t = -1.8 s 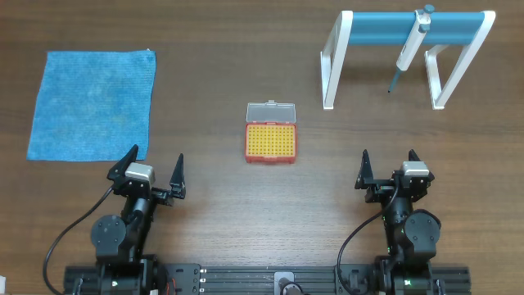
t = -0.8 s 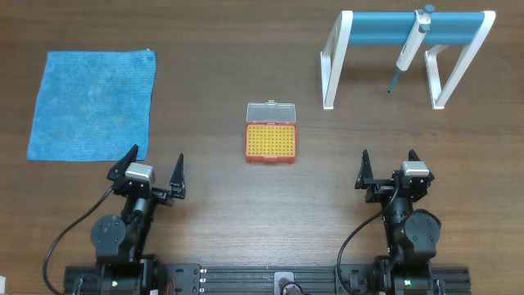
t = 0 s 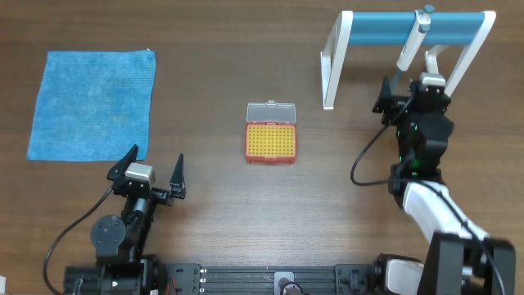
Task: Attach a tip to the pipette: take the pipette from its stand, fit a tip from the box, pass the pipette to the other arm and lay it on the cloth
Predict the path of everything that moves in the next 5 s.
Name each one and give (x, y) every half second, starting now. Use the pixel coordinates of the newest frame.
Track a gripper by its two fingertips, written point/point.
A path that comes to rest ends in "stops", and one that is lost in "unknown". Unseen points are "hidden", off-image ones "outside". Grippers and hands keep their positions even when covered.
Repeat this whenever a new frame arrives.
white and blue pipette: (412, 45) (412, 45) (386, 58) (359, 70) (310, 105) (280, 122) (272, 117) (266, 113) stops
right gripper: (386, 77)/(423, 77) (379, 51)/(409, 50) (354, 59)/(379, 54) (330, 67)/(349, 59) (286, 109)/(299, 98) (260, 127)/(269, 116) (253, 120)/(263, 110) (248, 118)/(258, 109) stops

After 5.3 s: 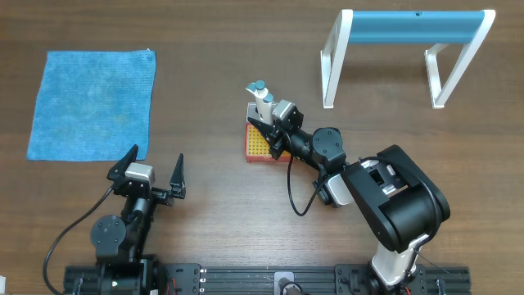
white and blue pipette: (264, 111) (263, 111) (261, 111) (261, 92) (268, 136) (269, 130) (270, 125) (271, 123) (270, 124) (264, 128) (229, 120)
yellow pipette tip: hidden hidden hidden hidden hidden (285, 189) (284, 191) (281, 190) (277, 191) (272, 198) (245, 188)
left gripper: (136, 145)/(182, 153) (136, 145)/(182, 153) (136, 145)/(182, 153) (136, 145)/(182, 153) (136, 145)/(182, 153) (165, 154)/(189, 157) (197, 121)/(203, 125) (232, 89)/(234, 102) (263, 104)/(266, 120) (265, 107)/(268, 119) (233, 95)/(237, 102)
right gripper: (247, 118)/(257, 108) (246, 118)/(256, 108) (245, 118)/(255, 109) (242, 95)/(255, 87) (255, 157)/(266, 141) (252, 153)/(261, 139) (249, 147)/(258, 137) (249, 146)/(258, 136) (247, 148)/(256, 137) (242, 158)/(258, 141) (278, 148)/(303, 125)

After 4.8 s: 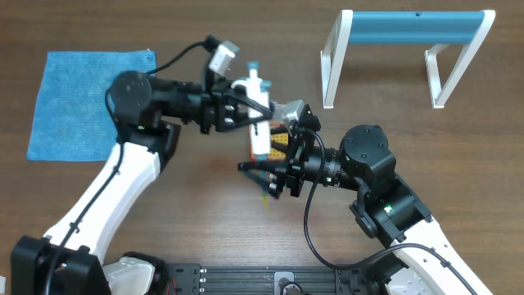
white and blue pipette: (259, 128) (183, 108) (159, 95) (106, 98) (80, 95) (82, 96) (82, 107) stops
yellow pipette tip: (265, 202) (214, 169) (190, 157) hidden hidden hidden hidden hidden (79, 158) stops
left gripper: (269, 106)/(273, 115) (178, 78)/(184, 82) (148, 76)/(163, 75) (95, 81)/(112, 79) (71, 77)/(88, 77) (71, 62)/(97, 63) (67, 46)/(107, 48) (65, 121)/(118, 127) (115, 238)/(153, 238) (148, 234)/(181, 223) (106, 146)/(155, 143)
right gripper: (237, 166)/(264, 141) (338, 120)/(362, 101) (346, 112)/(359, 106) (358, 109)/(383, 111) (356, 111)/(390, 116) (351, 109)/(383, 114) (352, 106)/(384, 109) (360, 145)/(406, 140) (362, 191)/(417, 178) (363, 195)/(417, 186) (364, 195)/(418, 186)

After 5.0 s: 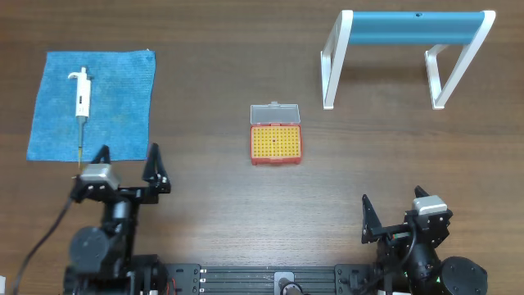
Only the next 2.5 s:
left gripper: (106, 146)/(155, 143) (116, 147)/(164, 146) (127, 149)/(173, 149) stops
right gripper: (364, 195)/(418, 186) (368, 175)/(421, 169) (373, 154)/(424, 152) (359, 152)/(409, 147) stops

